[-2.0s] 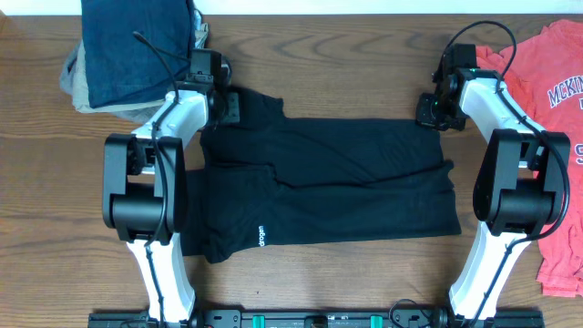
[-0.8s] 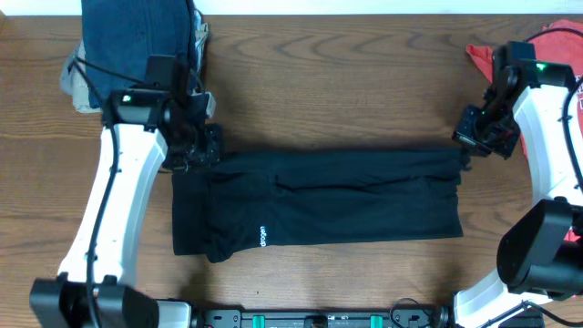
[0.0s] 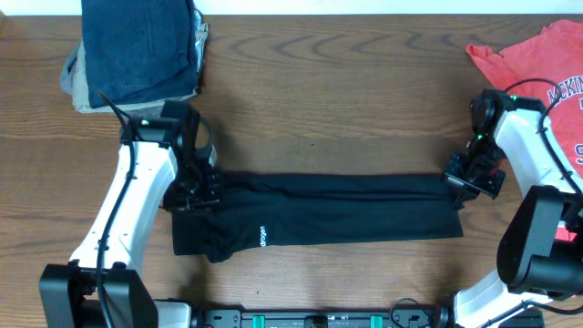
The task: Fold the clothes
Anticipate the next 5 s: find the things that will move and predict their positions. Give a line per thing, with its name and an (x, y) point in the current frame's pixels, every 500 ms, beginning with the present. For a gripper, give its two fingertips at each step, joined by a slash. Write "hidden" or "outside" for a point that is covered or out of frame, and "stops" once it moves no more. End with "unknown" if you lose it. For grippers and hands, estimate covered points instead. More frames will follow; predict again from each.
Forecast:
robot's left gripper: (212, 212)/(213, 212) (213, 235)/(214, 235) (202, 239)/(225, 234) (219, 220)/(220, 219) (248, 204)/(249, 203) (248, 217)/(248, 217) (213, 223)/(214, 223) (198, 216)/(200, 215) (182, 215)/(215, 201) stops
robot's right gripper: (456, 202)/(456, 202) (456, 206)/(456, 206) (435, 201)/(476, 220) (434, 196)/(455, 205) (414, 189)/(419, 190) (410, 202)/(417, 204) (424, 204)/(429, 206) (448, 187)/(456, 191) (453, 177)/(488, 205) (431, 191)/(462, 216) (435, 214)/(435, 214)

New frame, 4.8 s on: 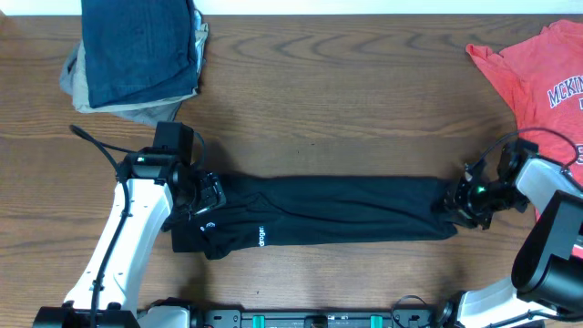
black t-shirt: (311, 210) (321, 209) (330, 204) (308, 206) (300, 206) stops
robot's left gripper: (181, 216)/(218, 201) (181, 216)/(218, 201) (181, 215)/(218, 200) (181, 213)/(218, 198) (182, 212)/(218, 197) (182, 212)/(218, 197) (181, 212)/(218, 197) (181, 212)/(218, 197) (180, 213)/(220, 196) (167, 213)/(207, 193) (183, 212)/(215, 192)
robot's right gripper: (433, 210)/(440, 216) (448, 206)/(448, 206) (454, 182)/(454, 182) (391, 178)/(391, 178) (360, 186)/(360, 186) (328, 203)/(342, 204) (317, 203)/(350, 204) (321, 188)/(328, 188) (309, 182)/(327, 182) (353, 148)/(399, 151) (434, 136)/(482, 150)

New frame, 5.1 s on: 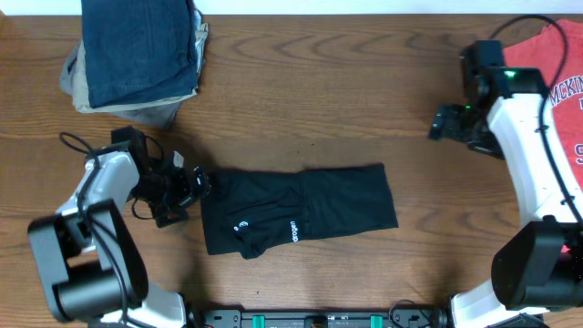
robot's left gripper: (189, 215)/(220, 195) (210, 215)/(235, 199) (231, 216)/(232, 216) (204, 207)/(204, 206) (218, 185)/(219, 185) (278, 190)/(279, 190) (313, 203)/(314, 203) (325, 203)/(336, 204) (330, 207)/(342, 209) (285, 192)/(299, 193) (294, 183)/(297, 183)

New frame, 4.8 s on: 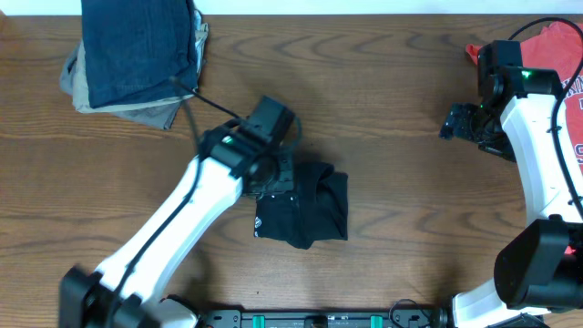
robot's left gripper: (275, 181)/(283, 181) (323, 191)/(325, 191) (330, 194)/(332, 194) (331, 197)/(331, 198) (329, 225)/(331, 225) (337, 238)/(340, 239) (310, 191)/(319, 192) (280, 173)/(288, 172) (279, 176)/(282, 176) (266, 189)/(270, 189) (267, 221)/(271, 221)

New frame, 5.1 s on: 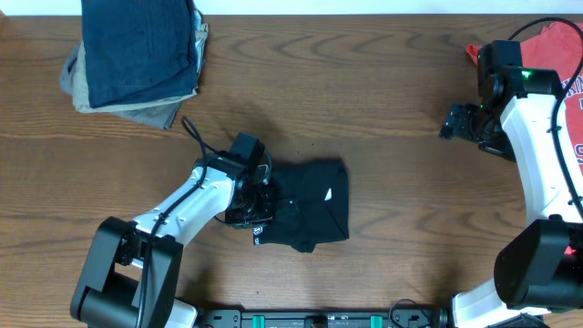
black t-shirt: (301, 204) (301, 204) (301, 204) (301, 204) (298, 194) (271, 155) (226, 95) (206, 46) (171, 24) (156, 33) (144, 40)
robot's left gripper: (268, 223)/(269, 223) (238, 193)/(278, 191) (219, 199)/(256, 191) (255, 210)/(280, 202) (272, 201)/(274, 201) (246, 144)/(249, 143) (208, 86)/(210, 85) (187, 39)/(190, 39) (155, 20)/(158, 19) (123, 42)/(127, 40) (80, 56)/(102, 42)

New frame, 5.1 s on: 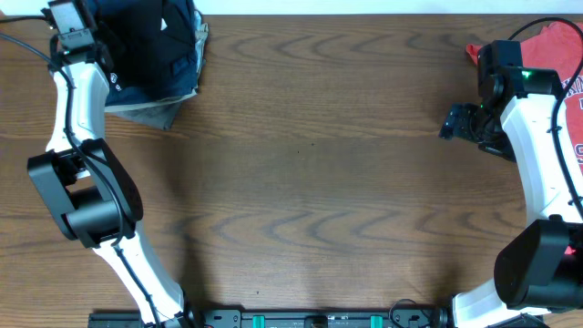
robot's left gripper: (84, 52)/(103, 40) (100, 42)/(107, 38) (93, 63)/(103, 57) (89, 64)/(139, 43) (152, 154)/(207, 147) (157, 257)/(211, 253) (169, 209)/(221, 211) (170, 179)/(218, 182) (162, 177)/(209, 179) (162, 185)/(208, 184) (162, 185)/(208, 184)

